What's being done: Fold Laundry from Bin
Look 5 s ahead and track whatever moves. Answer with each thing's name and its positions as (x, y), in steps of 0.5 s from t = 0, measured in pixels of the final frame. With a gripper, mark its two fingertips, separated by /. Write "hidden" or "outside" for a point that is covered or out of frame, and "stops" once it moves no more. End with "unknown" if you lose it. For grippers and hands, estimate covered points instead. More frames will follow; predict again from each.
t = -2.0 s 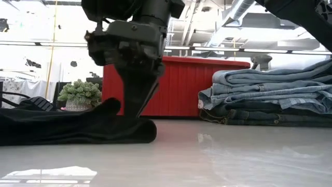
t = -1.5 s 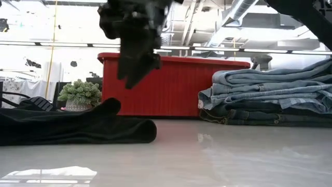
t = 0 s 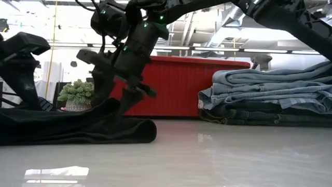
black Puma shorts: (70, 124) (70, 123) (73, 113) (92, 97) (106, 89) (98, 98) (80, 112) (78, 112) (77, 113) (76, 115) (75, 117)
robot's left gripper: (7, 130)/(36, 115) (32, 125)/(41, 120) (62, 91)/(62, 91) (85, 65)/(85, 65) (107, 42)/(107, 42) (69, 76)/(69, 76) outside (1, 109)/outside outside outside (58, 37)/(57, 31)
robot's right gripper: (90, 114)/(111, 121) (96, 138)/(97, 138) (115, 85)/(116, 85) (134, 71)/(135, 71) (140, 50)/(140, 50) (148, 69)/(148, 69) (154, 95)/(168, 103) (102, 41)/(124, 65) (101, 112)/(115, 118) (100, 117)/(112, 123) (98, 117)/(111, 123)

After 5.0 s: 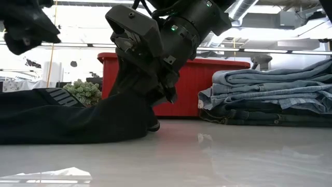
black Puma shorts: (75, 117) (75, 116) (75, 114) (74, 108) (71, 103) (66, 105) (66, 105) (66, 105) (63, 105) (61, 104) (59, 107)
robot's left gripper: (58, 37)/(57, 31) (62, 72)/(56, 64) (62, 106)/(57, 99) (45, 112)/(43, 106) (64, 66)/(64, 66) (55, 85)/(55, 85) (58, 84)/(58, 84) (58, 84)/(58, 84) (61, 83)/(61, 83) (63, 82)/(63, 82) (47, 99)/(47, 98)
robot's right gripper: (98, 117)/(111, 123) (97, 115)/(114, 124) (97, 115)/(114, 124) (96, 114)/(114, 124) (102, 43)/(115, 64) (123, 65)/(136, 78) (119, 79)/(139, 98) (114, 89)/(138, 111) (101, 102)/(122, 123) (98, 111)/(106, 120) (95, 105)/(97, 107)

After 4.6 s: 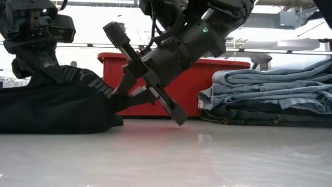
black Puma shorts: (60, 104) (59, 108) (58, 113) (58, 112) (57, 115) (57, 107) (56, 101) (56, 97) (55, 96) (57, 96) (70, 98)
robot's left gripper: (63, 82)/(63, 82) (35, 108)/(35, 105) (37, 115)/(44, 105) (33, 132)/(43, 123) (18, 130)/(18, 129) (24, 108)/(24, 108) (15, 87)/(15, 87) (14, 81)/(14, 81) (3, 80)/(3, 80) (6, 94)/(6, 94) (53, 135)/(53, 135)
robot's right gripper: (98, 111)/(100, 113) (97, 107)/(99, 109) (97, 108)/(98, 109) (96, 107)/(98, 109) (96, 107)/(98, 109) (91, 101)/(93, 103) (87, 83)/(89, 85) (86, 76)/(87, 78) (83, 67)/(84, 69) (81, 62)/(82, 64) (95, 75)/(97, 77)

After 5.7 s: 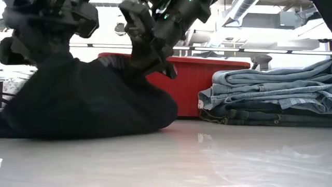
black Puma shorts: (87, 101) (75, 109) (78, 111) (78, 112) (79, 112) (80, 113) (80, 114) (80, 116) stops
robot's left gripper: (65, 83)/(65, 82) (46, 95)/(46, 95) (42, 98)/(44, 97) (37, 91)/(46, 88) (30, 85)/(33, 82) (57, 49)/(62, 39) (89, 52)/(95, 40) (70, 107)/(79, 106) (62, 122)/(71, 123) (68, 106)/(78, 104) (62, 34)/(70, 18)
robot's right gripper: (120, 83)/(121, 85) (107, 101)/(109, 103) (114, 112)/(118, 115) (117, 114)/(121, 116) (119, 116)/(123, 118) (120, 116)/(124, 119) (120, 116)/(124, 118) (121, 116)/(124, 118) (122, 107)/(134, 117) (127, 65)/(138, 80) (133, 62)/(150, 76)

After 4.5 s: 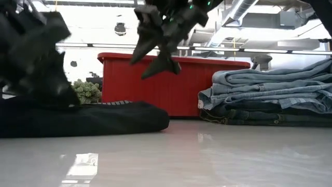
black Puma shorts: (80, 118) (80, 118) (80, 118) (80, 118) (80, 118) (80, 118) (81, 118) (85, 118) (105, 111) (151, 82) (189, 63)
robot's left gripper: (68, 106)/(78, 104) (62, 34)/(70, 18) (22, 38)/(35, 18) outside/(23, 55) outside/(44, 78) outside/(43, 98) (10, 132)/(55, 109) (45, 129)/(67, 118) (73, 121)/(73, 120) (119, 68)/(119, 68) (168, 29)/(168, 29)
robot's right gripper: (127, 65)/(138, 80) (133, 62)/(150, 76) (141, 74)/(159, 86) (139, 95)/(162, 107) (135, 91)/(158, 105) (136, 104)/(158, 118) (128, 115)/(153, 130) (137, 125)/(149, 132) (148, 125)/(149, 126) (174, 76)/(175, 77) (214, 50)/(215, 50)

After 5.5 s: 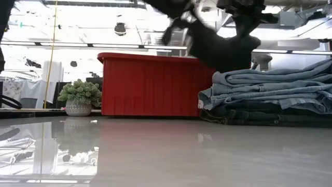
black Puma shorts: (224, 51) (248, 44) (254, 62) (258, 65) (259, 66) (258, 68) (255, 72) (253, 71) stops
robot's left gripper: (205, 29)/(205, 29) (234, 20)/(234, 20) (232, 51)/(232, 51) (232, 54)/(238, 49) (216, 47)/(226, 38) (208, 7)/outside outside (190, 1)/outside (183, 57)/(193, 43) (215, 105)/(229, 84) (231, 118)/(249, 103)
robot's right gripper: (237, 48)/(238, 48) (261, 42)/(261, 42) (272, 62)/(273, 62) (280, 72)/(286, 70) (267, 57)/(277, 56) (239, 48)/(239, 48) (229, 91)/(230, 91) (224, 50)/(226, 51) (259, 26)/(265, 32) (264, 29)/(270, 35) (262, 26)/(268, 34)

